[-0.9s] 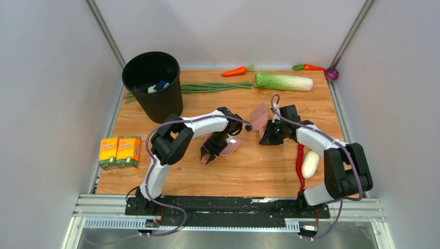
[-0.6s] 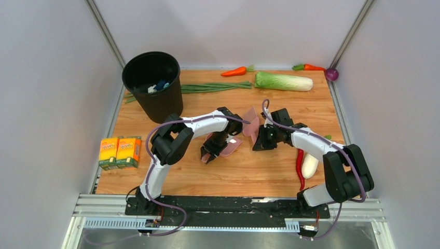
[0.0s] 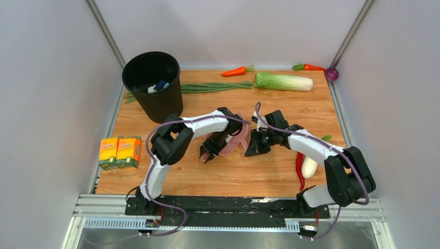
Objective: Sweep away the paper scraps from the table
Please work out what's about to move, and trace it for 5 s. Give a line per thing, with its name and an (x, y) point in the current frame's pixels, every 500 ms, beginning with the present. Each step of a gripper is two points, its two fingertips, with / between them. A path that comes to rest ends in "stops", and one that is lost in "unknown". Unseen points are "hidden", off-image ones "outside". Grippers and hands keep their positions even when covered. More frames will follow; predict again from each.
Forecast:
pink dustpan: (221, 144) (221, 143) (225, 134) (220, 119) (211, 97) (202, 71) (184, 58) (166, 47) (154, 37) (145, 40) (145, 23)
pink hand brush: (241, 132) (249, 123) (263, 103) stops
blue paper scrap: hidden hidden hidden (218, 115) (214, 102) (206, 78) (187, 66) hidden hidden hidden hidden
white paper scrap: (229, 138) (228, 138) (229, 129) hidden hidden hidden hidden hidden hidden hidden hidden
robot's left gripper: (202, 159)/(206, 162) (200, 156)/(204, 160) (204, 149)/(208, 152) (202, 139)/(207, 141) (196, 119)/(201, 120) (195, 101)/(201, 101) (185, 90)/(190, 88) (173, 76)/(177, 73) (173, 63)/(174, 59) (171, 53)/(168, 49) (173, 40)/(172, 36)
robot's right gripper: (246, 155)/(246, 155) (252, 148)/(252, 148) (261, 130)/(261, 130) stops

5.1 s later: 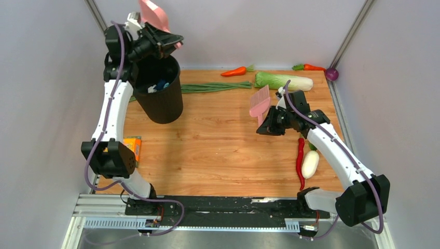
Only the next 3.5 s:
pink dustpan: (157, 19) (192, 88) (212, 130) (214, 136) stops
pink hand brush: (260, 105) (257, 116) (254, 125) (251, 131) (250, 135) stops
robot's left gripper: (183, 42)/(183, 37) (210, 126)/(215, 124) (209, 154)/(215, 153) (211, 160)/(219, 158) (208, 158)/(221, 156) (209, 131)/(223, 129) (191, 128)/(206, 129) (178, 120)/(194, 120)
robot's right gripper: (258, 131)/(259, 132) (256, 142)/(256, 142) (251, 149)/(251, 149) (246, 150)/(252, 155) (247, 143)/(262, 151) (255, 115)/(271, 117) (263, 127)/(277, 130) (264, 126)/(276, 131)

